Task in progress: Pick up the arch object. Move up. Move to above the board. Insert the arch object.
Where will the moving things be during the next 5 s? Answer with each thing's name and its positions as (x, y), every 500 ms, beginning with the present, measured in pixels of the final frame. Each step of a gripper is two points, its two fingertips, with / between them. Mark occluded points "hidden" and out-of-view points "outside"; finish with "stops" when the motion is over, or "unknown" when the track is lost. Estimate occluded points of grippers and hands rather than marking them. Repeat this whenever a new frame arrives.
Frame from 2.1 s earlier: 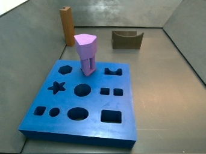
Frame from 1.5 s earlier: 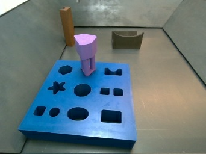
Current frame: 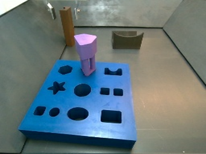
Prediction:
brown arch peg: (68, 27) (67, 26) (66, 27) (66, 26) (67, 18) (71, 11) (80, 3) (83, 5) (86, 6) (93, 7) (101, 10)
gripper: (76, 19)/(57, 19) (71, 19)/(63, 19) (71, 20)/(62, 20) (72, 19)/(63, 19) (71, 10)/(62, 10) outside outside outside outside outside outside

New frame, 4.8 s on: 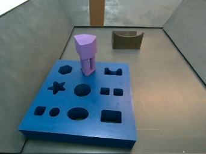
brown arch peg: (97, 8) (107, 11) (111, 15) (112, 18) (113, 21) (114, 24) (117, 29) (117, 40) (116, 44) (119, 45) (118, 46)
gripper: outside outside outside outside (122, 3)/outside (119, 6)/(116, 2) (120, 15)/(120, 11) (122, 34)/(122, 29) (117, 39)/(117, 33) (122, 40)/(123, 34) (120, 40)/(121, 34)

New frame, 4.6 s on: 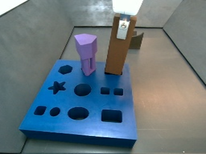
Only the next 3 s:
brown arch peg: (120, 45) (117, 46) (115, 47) (113, 47) (112, 50) (111, 53) (110, 55)
blue board with shaped holes: (83, 101) (82, 102) (81, 103) (80, 103) stops
purple three-prong peg: (87, 53) (85, 53) (83, 53) (82, 54) stops
gripper: (122, 40)/(123, 34) (120, 40)/(121, 34) (115, 42)/(116, 35) (115, 43)/(116, 36) (118, 43)/(119, 36) (113, 51)/(111, 44) (111, 60)/(109, 52)

